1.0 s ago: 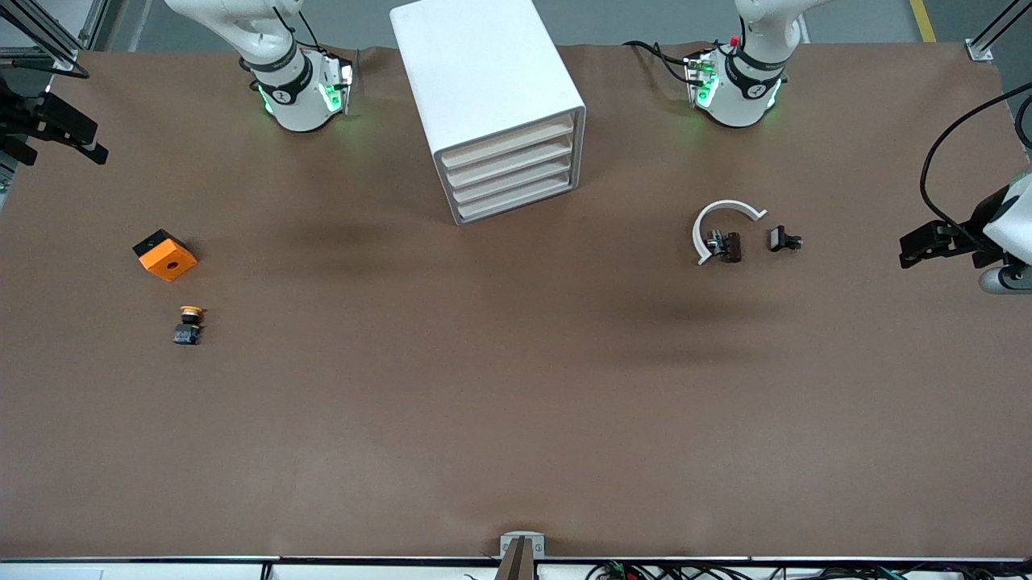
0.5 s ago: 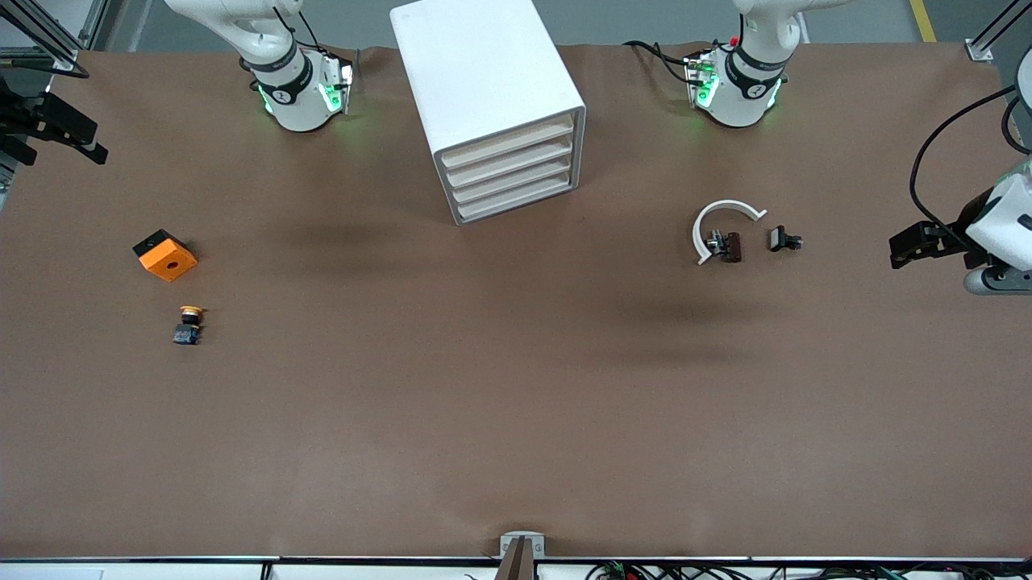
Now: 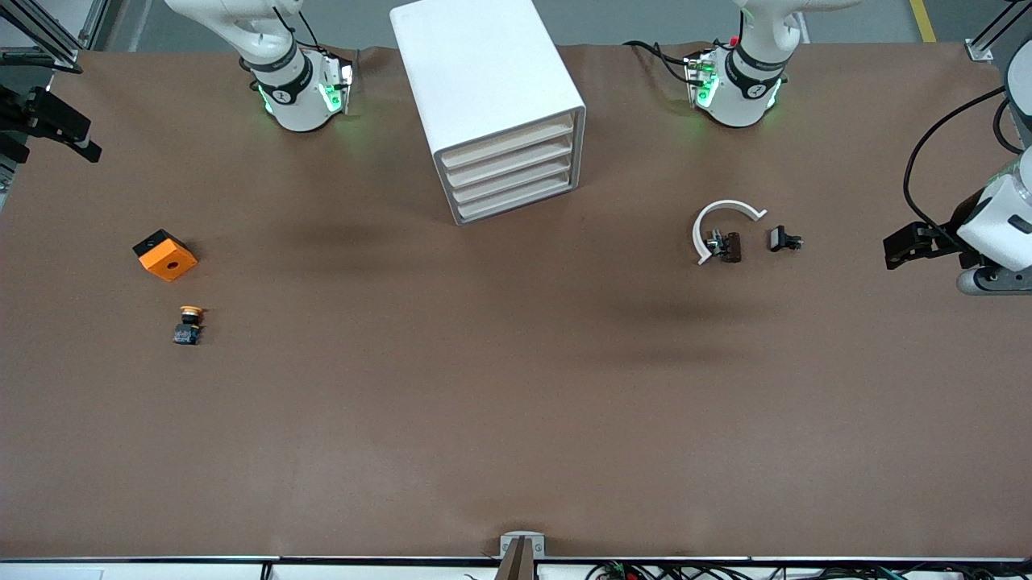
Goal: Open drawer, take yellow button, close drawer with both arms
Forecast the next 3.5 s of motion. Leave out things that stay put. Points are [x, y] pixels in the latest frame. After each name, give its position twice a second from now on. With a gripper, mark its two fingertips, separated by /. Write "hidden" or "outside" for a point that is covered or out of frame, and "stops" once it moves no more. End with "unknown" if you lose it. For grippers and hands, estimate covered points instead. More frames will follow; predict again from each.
robot's left gripper: [890, 265]/[958, 264] [894, 264]/[962, 263] [897, 233]/[970, 232] [901, 216]/[973, 213] [901, 202]/[973, 199] [896, 189]/[965, 185] [892, 182]/[961, 178] [889, 177]/[957, 173]

